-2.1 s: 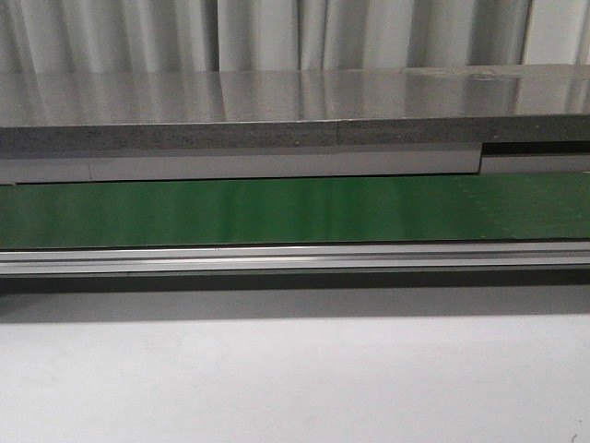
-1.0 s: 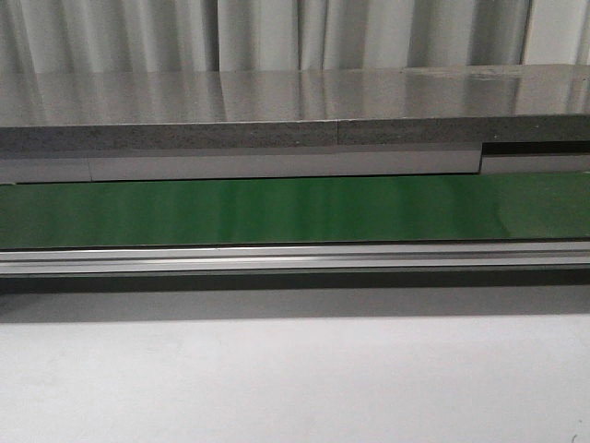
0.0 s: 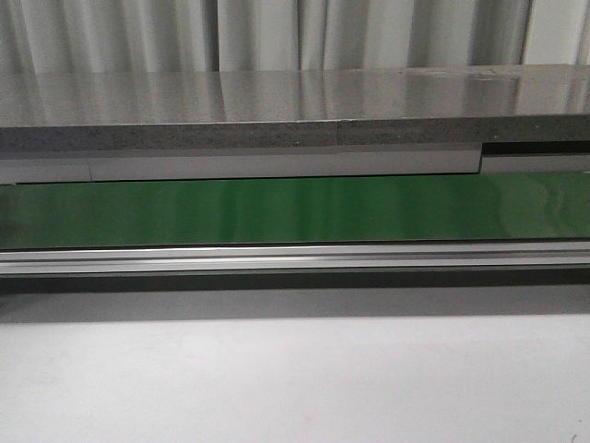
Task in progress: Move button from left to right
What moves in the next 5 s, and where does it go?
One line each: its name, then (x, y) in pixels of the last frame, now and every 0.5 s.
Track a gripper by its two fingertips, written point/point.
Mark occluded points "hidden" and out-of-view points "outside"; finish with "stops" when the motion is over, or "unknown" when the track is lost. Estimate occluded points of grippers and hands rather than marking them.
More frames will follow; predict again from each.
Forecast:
black push button with yellow cap: hidden (9, 195) (22, 201) (53, 204) (95, 203) (138, 202) (181, 201) (222, 200) (263, 199) (303, 198) (343, 198)

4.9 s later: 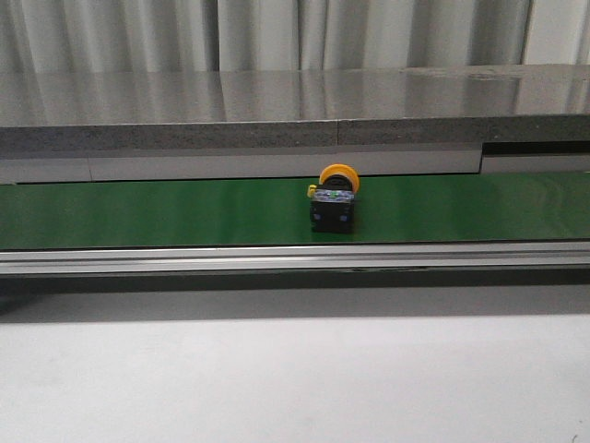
black push button with yellow cap: (334, 198) (376, 197) (419, 197) (482, 166) (546, 134) (584, 114) hidden hidden hidden hidden hidden
robot's right gripper: outside (512, 123)/outside (423, 152)/(487, 163) (421, 200)/(472, 206) (447, 180)/(490, 182) outside outside outside outside outside outside

